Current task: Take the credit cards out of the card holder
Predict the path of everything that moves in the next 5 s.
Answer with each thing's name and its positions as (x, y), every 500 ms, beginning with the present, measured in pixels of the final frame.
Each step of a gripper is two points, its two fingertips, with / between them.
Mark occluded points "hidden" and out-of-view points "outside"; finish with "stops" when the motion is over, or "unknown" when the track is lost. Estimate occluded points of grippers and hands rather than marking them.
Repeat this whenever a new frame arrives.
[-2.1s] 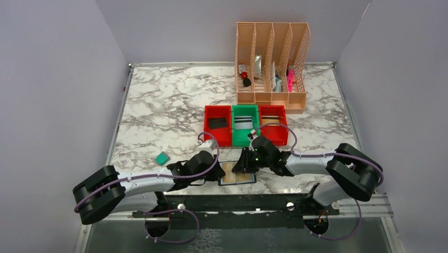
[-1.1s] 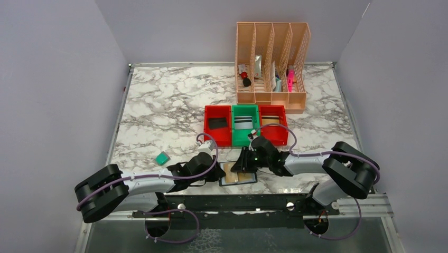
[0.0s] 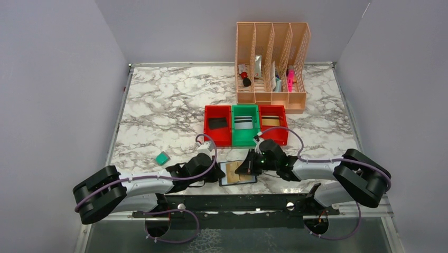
gold credit card: (232, 173) (237, 173) (239, 173) (240, 172) (242, 171) (249, 162) (263, 142) hidden (261, 117) (260, 120) (258, 122)
red bin with black card: (218, 126) (218, 126) (218, 126) (218, 126) (218, 126) (218, 126) (218, 126) (217, 126) (212, 125) (209, 125) (206, 124)
green bin: (246, 126) (246, 126) (246, 126) (246, 126) (246, 126) (246, 126) (246, 126) (245, 126) (239, 125) (236, 125) (233, 125)
red bin with gold cards: (273, 126) (273, 126) (273, 126) (273, 126) (273, 126) (273, 126) (273, 126) (272, 126) (267, 125) (264, 125) (260, 126)
robot's left gripper: (225, 175)/(225, 175) (220, 176)/(224, 176) (229, 172)/(234, 173) (233, 177)/(234, 177) (233, 177)/(234, 177) (228, 177)/(232, 178) (217, 153)/(231, 156) (192, 138)/(212, 140) (185, 138)/(205, 140) stops
robot's right gripper: (237, 171)/(237, 171) (241, 171)/(241, 171) (242, 172)/(243, 172) (240, 172)/(241, 173) (241, 171)/(241, 171) (250, 161)/(250, 161) (268, 134)/(268, 134) (276, 121)/(276, 121) (258, 120)/(258, 120) (256, 120)/(256, 120) (263, 121)/(263, 121)

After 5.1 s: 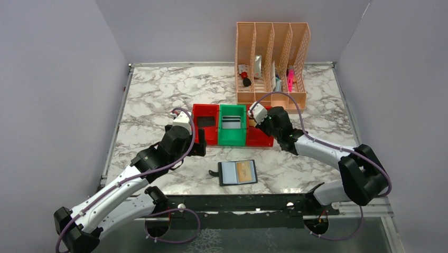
robot's left gripper: (185, 139)/(206, 143) (185, 140)/(206, 143) (186, 140)/(206, 143) (186, 140)/(206, 144) (186, 140)/(207, 144) (187, 141)/(207, 145) (187, 141)/(207, 145) (187, 141)/(207, 145) (187, 141)/(207, 145) (188, 141)/(209, 146) (210, 153)/(223, 157)
robot's right gripper: (264, 122)/(264, 122) (262, 123)/(262, 123) (260, 121)/(260, 121) (256, 126)/(258, 122) (256, 122)/(258, 116) (256, 122)/(257, 122) (255, 131)/(256, 131) (255, 126)/(256, 126) (255, 127)/(257, 127) (258, 126)/(268, 126) (255, 153)/(266, 151)

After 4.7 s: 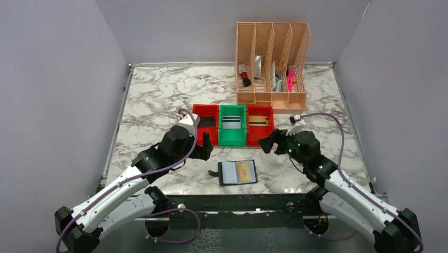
robot's left gripper: (193, 142)/(212, 147) (221, 160)/(231, 163) (232, 167)/(241, 169) (234, 171)/(240, 172) (234, 173)/(239, 174) (232, 174)/(235, 175) stops
robot's right gripper: (259, 140)/(272, 138) (253, 163)/(260, 163) (251, 169)/(254, 169) (249, 171)/(251, 171) (249, 172)/(250, 172) (250, 171)/(252, 171) (247, 170)/(249, 170) (246, 172)/(248, 172) (246, 168)/(249, 168) (244, 169)/(247, 168) (243, 170)/(245, 170)

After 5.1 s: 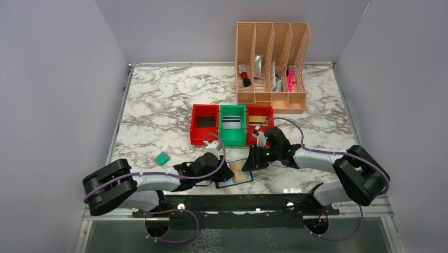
robot's right gripper: (242, 170)/(245, 170) (242, 171)/(244, 171) (242, 171)/(244, 171) (242, 171)/(244, 171) (242, 171)/(244, 171) (241, 171)/(243, 171) (242, 171)/(243, 171) (243, 171)/(244, 171) (241, 166)/(244, 166) (235, 174)/(239, 174) (235, 174)/(237, 174)

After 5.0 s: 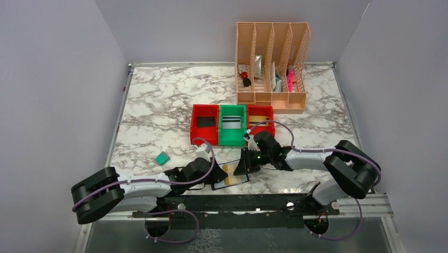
robot's right gripper: (235, 174)/(237, 174) (235, 174)/(237, 174) (236, 173)/(238, 173) (237, 171)/(239, 171) (232, 169)/(235, 169) (232, 172)/(234, 172) (232, 172)/(234, 172) (232, 172)/(233, 173) (231, 172)/(233, 173) (233, 172)/(236, 172) (233, 162)/(241, 160)

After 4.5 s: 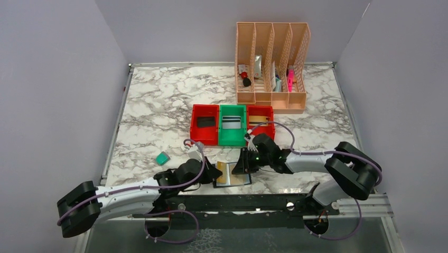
gold credit card: (221, 173) (224, 167) (228, 162) (231, 159) (234, 162) (234, 161) (237, 159) (260, 129) (259, 122) hidden hidden
robot's left gripper: (222, 172)/(222, 172) (222, 170)/(222, 170) (231, 167)/(231, 167) (231, 159)/(231, 159) (233, 162)/(233, 162) (233, 161)/(233, 161) (229, 161)/(235, 164) (219, 162)/(230, 164) (217, 163)/(229, 165) stops
robot's right gripper: (233, 172)/(236, 172) (233, 162)/(241, 160) (234, 163)/(240, 161) (238, 160)/(240, 159) (237, 162)/(237, 161) (237, 163)/(237, 163) (240, 161)/(240, 161) (261, 133)/(261, 133) (264, 122)/(264, 122) stops

